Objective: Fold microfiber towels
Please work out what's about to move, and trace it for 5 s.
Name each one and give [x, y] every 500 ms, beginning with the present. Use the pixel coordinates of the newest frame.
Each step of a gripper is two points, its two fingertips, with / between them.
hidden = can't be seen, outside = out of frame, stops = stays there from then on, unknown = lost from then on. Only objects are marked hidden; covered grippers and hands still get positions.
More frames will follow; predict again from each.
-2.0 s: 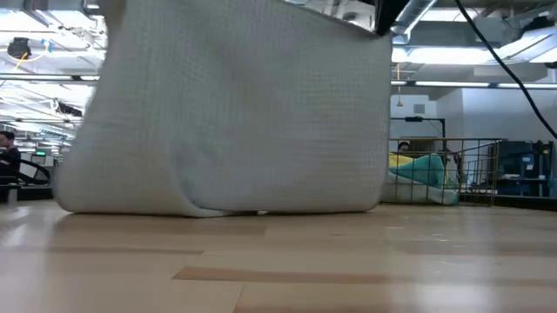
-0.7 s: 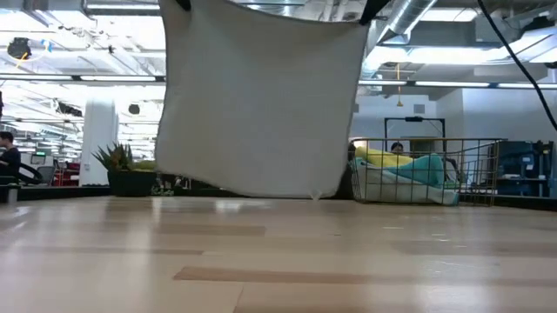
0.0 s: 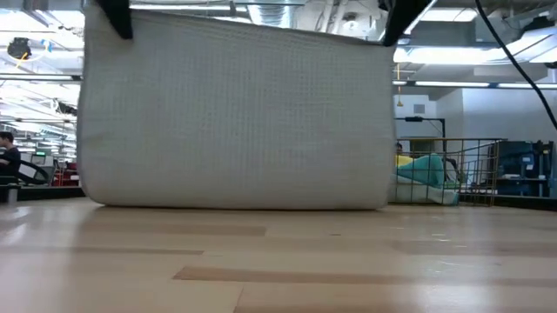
white waffle-weave towel: [237, 123] [233, 141] [222, 163] [227, 172] [224, 177] [227, 188] [230, 197] [229, 203] stops
robot's left gripper: [128, 39]/[128, 39] [99, 60]/[99, 60] [60, 103]/[60, 103] [116, 134]/[116, 134] [132, 140]/[132, 140] [135, 140]/[136, 140] [140, 139]/[147, 141] [98, 133]/[88, 130] [75, 180]/[62, 185] [77, 194]/[62, 202] [76, 213]/[56, 224]
robot's right gripper: [386, 46]/[386, 46] [420, 76]/[420, 77] [432, 122]/[432, 122] [370, 131]/[370, 131] [373, 152]/[373, 152] [367, 151]/[367, 151] [362, 149]/[365, 149] [366, 131]/[367, 134] [369, 100]/[367, 107] stops

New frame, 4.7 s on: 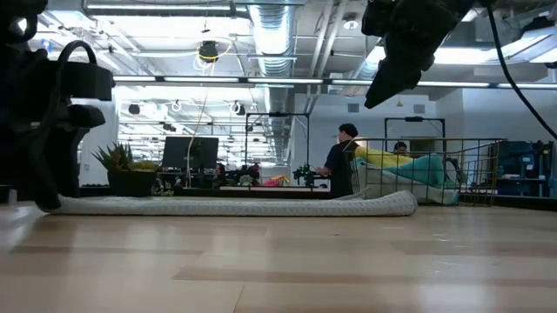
white waffle-weave towel: [228, 205] [226, 203] [223, 201] [232, 196] [258, 187] [284, 179] [309, 182] [322, 190] [330, 199] [334, 203] [334, 203]
robot's left gripper: [75, 197]/[57, 205] [72, 216]/[58, 226] [55, 210]/[54, 210] [131, 140]/[131, 140] [235, 107]/[235, 107] [277, 108]/[277, 108] [337, 99]/[337, 99] [345, 139]/[345, 139] [350, 135]/[349, 139] [276, 163]/[273, 163] [247, 152]/[244, 151]
robot's right gripper: [368, 97]/[367, 105] [368, 97]/[367, 105] [368, 97]/[367, 106] [369, 98]/[368, 106] [390, 65]/[388, 78] [421, 44]/[413, 61] [437, 44]/[426, 62] [445, 33]/[434, 52] [444, 30]/[433, 50] [434, 58]/[422, 72] [384, 125]/[374, 134]

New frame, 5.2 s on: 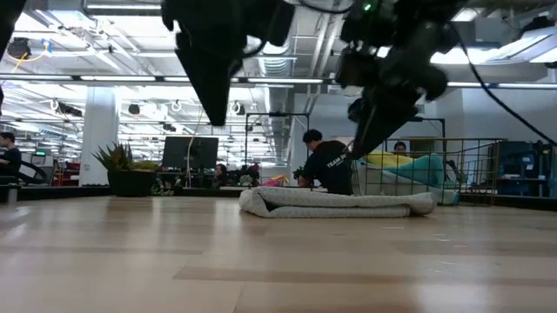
white waffle-weave towel: [334, 203] [334, 203] [331, 203] [331, 201] [344, 190] [352, 201] [352, 202] [368, 203] [366, 203] [364, 201] [361, 197]
robot's left gripper: [222, 130]/[220, 130] [188, 90]/[189, 87] [181, 87]/[182, 86] [181, 87]/[181, 86] [178, 87]/[177, 86] stops
robot's right gripper: [364, 150]/[354, 156] [310, 199]/[305, 198] [320, 223]/[314, 219] [318, 217]/[317, 217] [325, 174]/[325, 174] [332, 207]/[331, 207] [333, 208]/[329, 205] [345, 189]/[337, 189] [351, 209]/[342, 207] [353, 216]/[345, 214] [345, 210]/[344, 210]

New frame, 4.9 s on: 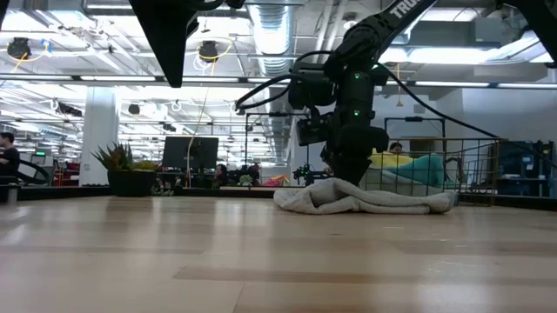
white waffle-weave towel: [361, 198] [359, 193] [353, 177] [357, 128] [369, 110] [389, 135] [394, 146] [394, 153] stops
robot's left gripper: [176, 87]/[175, 86] [176, 87]/[175, 86] [177, 87]/[175, 86] [177, 88]/[175, 86] [177, 88]/[176, 86] [185, 92]/[184, 91] [192, 97]/[191, 96] [193, 97]/[191, 97] [185, 86]/[184, 88] [190, 26]/[190, 26] [192, 13]/[192, 13]
robot's right gripper: [347, 215]/[346, 214] [342, 184]/[342, 184] [343, 155]/[343, 155] [343, 99]/[342, 100] [363, 88]/[363, 88] [380, 116]/[380, 116] [387, 131]/[386, 131] [384, 129]/[381, 126] [389, 80]/[390, 86] outside outside

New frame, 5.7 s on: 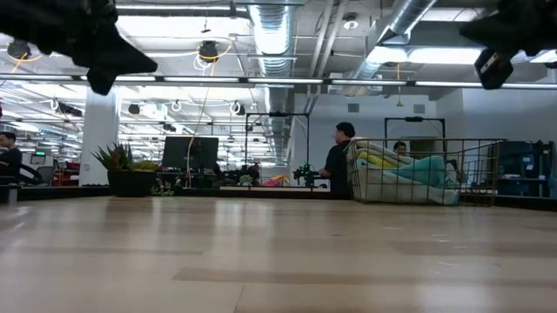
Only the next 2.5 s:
robot's left gripper: [160, 66]/[160, 66] [145, 81]/[145, 81] stops
robot's right gripper: [463, 26]/[462, 27] [448, 53]/[447, 54] [445, 64]/[444, 65] [443, 71]/[440, 75] stops

